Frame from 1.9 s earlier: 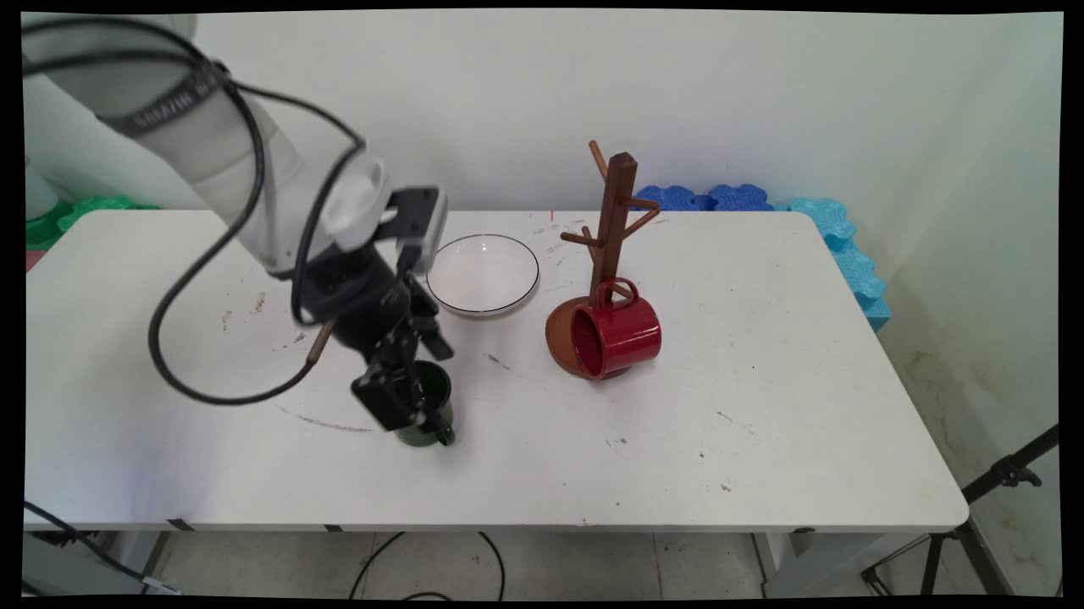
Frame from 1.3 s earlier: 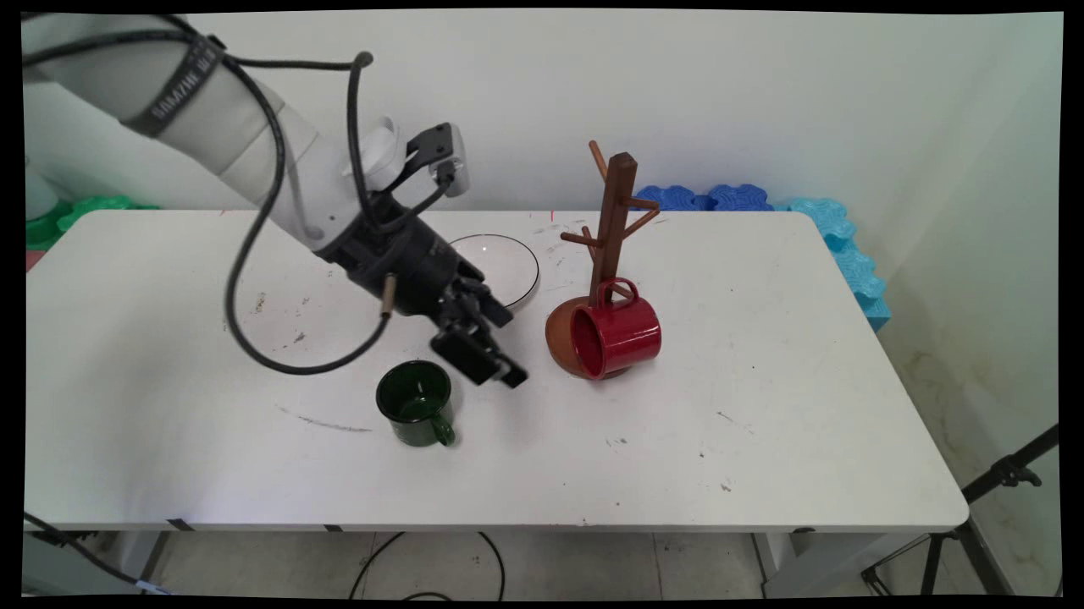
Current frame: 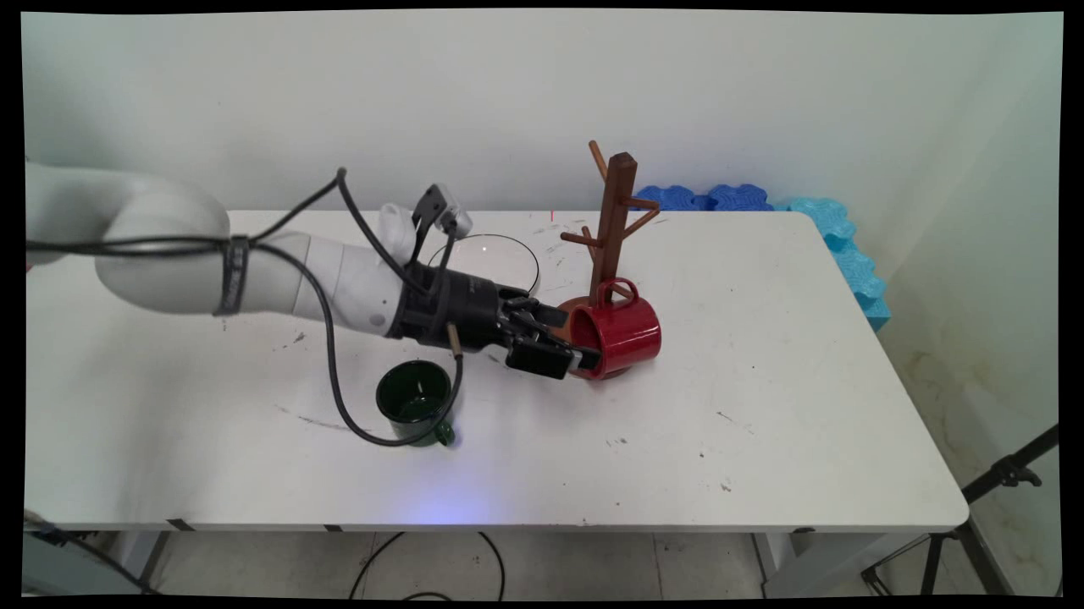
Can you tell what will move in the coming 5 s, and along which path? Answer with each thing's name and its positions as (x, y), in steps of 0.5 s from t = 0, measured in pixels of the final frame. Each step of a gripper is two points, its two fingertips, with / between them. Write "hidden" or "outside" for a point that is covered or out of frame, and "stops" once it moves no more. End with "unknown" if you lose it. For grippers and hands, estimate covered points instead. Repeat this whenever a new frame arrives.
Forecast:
red mug: (616, 333) (616, 333) (616, 333) (616, 333) (616, 333) (616, 333) (619, 332) (633, 326) (640, 327) (644, 330) (633, 325)
black robot gripper: (594, 360)/(564, 320) (594, 360)/(561, 324) (604, 363)/(570, 327) (615, 366)/(582, 329) (627, 369)/(594, 332) (635, 368)/(604, 332) (641, 366)/(614, 335) (637, 359)/(629, 349) (641, 361)/(632, 351) (643, 366)/(635, 356) (630, 362)/(623, 352)

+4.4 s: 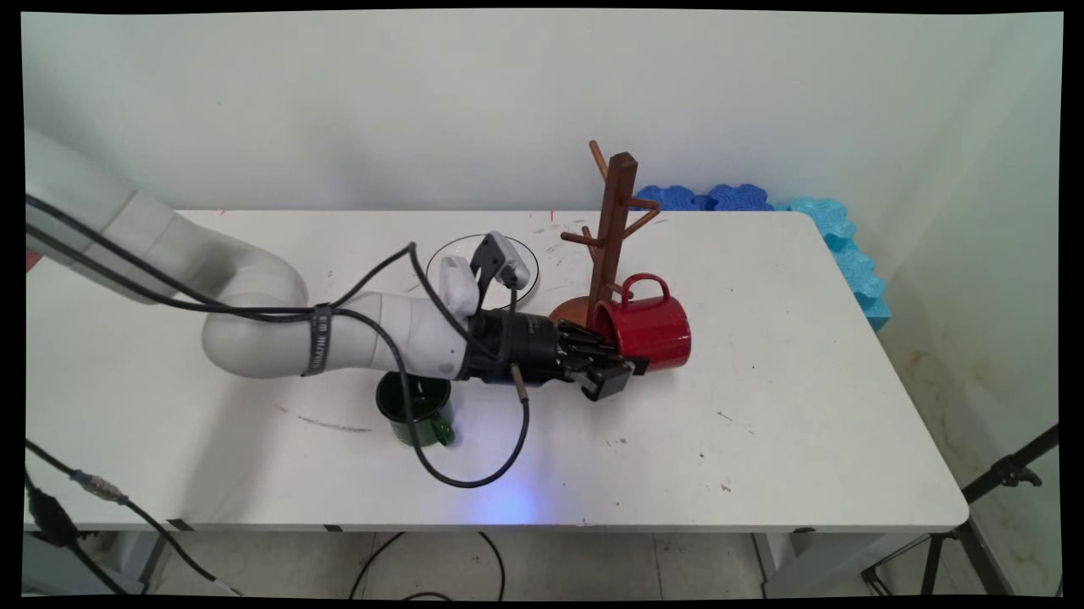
red mug: (645, 330) (638, 329) (610, 311) (594, 309) (563, 287) (501, 272) (451, 269) (445, 279) (439, 289) (447, 308) (457, 324)
black robot gripper: (645, 365)/(637, 355) (635, 366)/(628, 356) (608, 348)/(603, 338) (585, 348)/(581, 338) (543, 327)/(542, 317) (476, 307)/(478, 297) (422, 298)/(427, 289) (418, 306)/(423, 298) (413, 315)/(418, 306) (423, 334)/(428, 325) (433, 349)/(438, 341)

